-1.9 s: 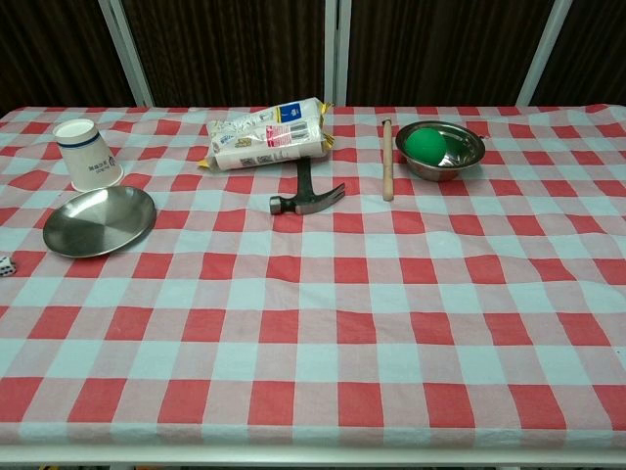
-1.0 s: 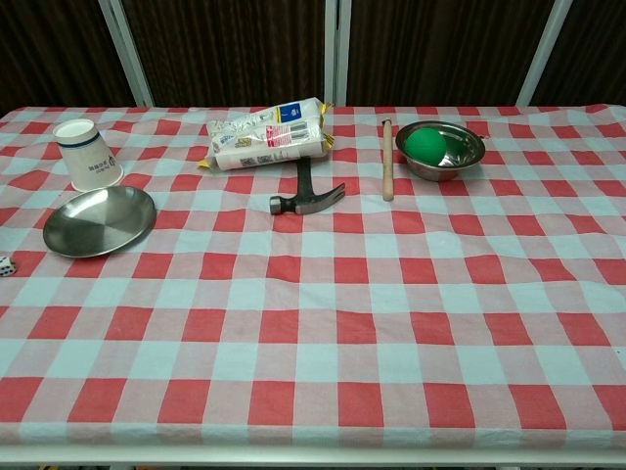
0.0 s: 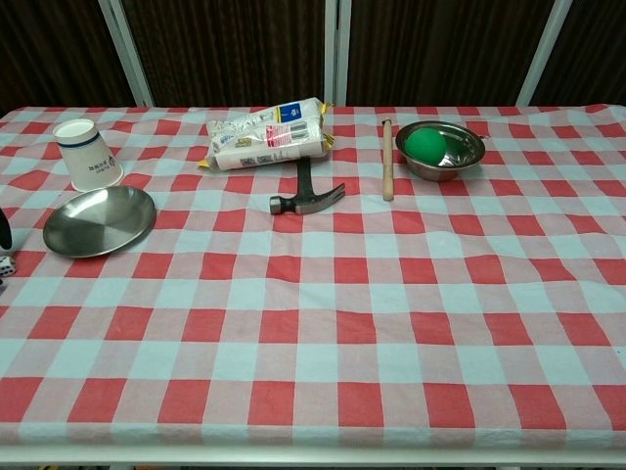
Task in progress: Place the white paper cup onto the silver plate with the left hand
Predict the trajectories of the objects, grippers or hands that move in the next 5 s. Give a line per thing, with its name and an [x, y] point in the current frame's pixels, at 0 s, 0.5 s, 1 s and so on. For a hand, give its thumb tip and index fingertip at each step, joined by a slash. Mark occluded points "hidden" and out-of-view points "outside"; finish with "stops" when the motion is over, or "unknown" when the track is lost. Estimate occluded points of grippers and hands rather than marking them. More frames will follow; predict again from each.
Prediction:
white die with black dots: [6, 266] [7, 265] [13, 257] [71, 206] [89, 217] [92, 219] [92, 219] [92, 219] [92, 219] [92, 219] hidden
white paper cup: [88, 157] [88, 157] [88, 157] [88, 157] [88, 157] [88, 157] [88, 157] [88, 157] [86, 149] [96, 156] [93, 182]
black five-fingered robot hand: [1, 282]/[8, 248] [5, 278]/[9, 255] [13, 263]/[14, 247] [74, 211]/[74, 195] [79, 207]/[94, 181] [48, 147]/[48, 127] [67, 141]/[62, 115] [83, 152]/[82, 114] [86, 142]/[82, 113] [94, 150]/[94, 117] [92, 178]/[95, 141]

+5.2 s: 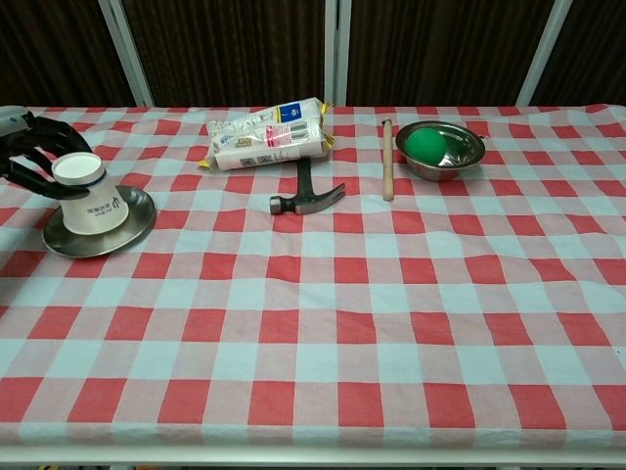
white paper cup: [89, 195] [98, 206] [85, 193] [104, 211] [91, 196] [92, 199] [106, 216] [107, 212] [84, 189] [56, 137] [57, 158]
black five-fingered robot hand: [88, 192]/[92, 155] [95, 202]/[100, 166] [83, 190]/[85, 155] [99, 208]/[105, 170] [89, 193]/[89, 156] [89, 196]/[91, 160] [103, 213]/[108, 175] [103, 210]/[108, 171] [83, 186]/[81, 151] [55, 134]/[48, 99] [61, 154]/[53, 118]

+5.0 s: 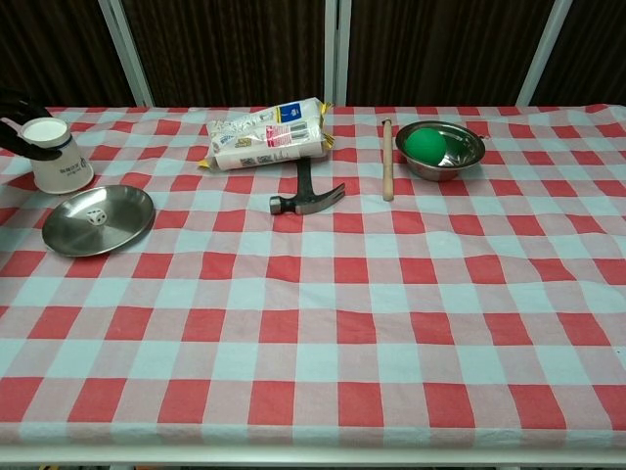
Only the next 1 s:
robot's left hand: [55, 131] outside outside

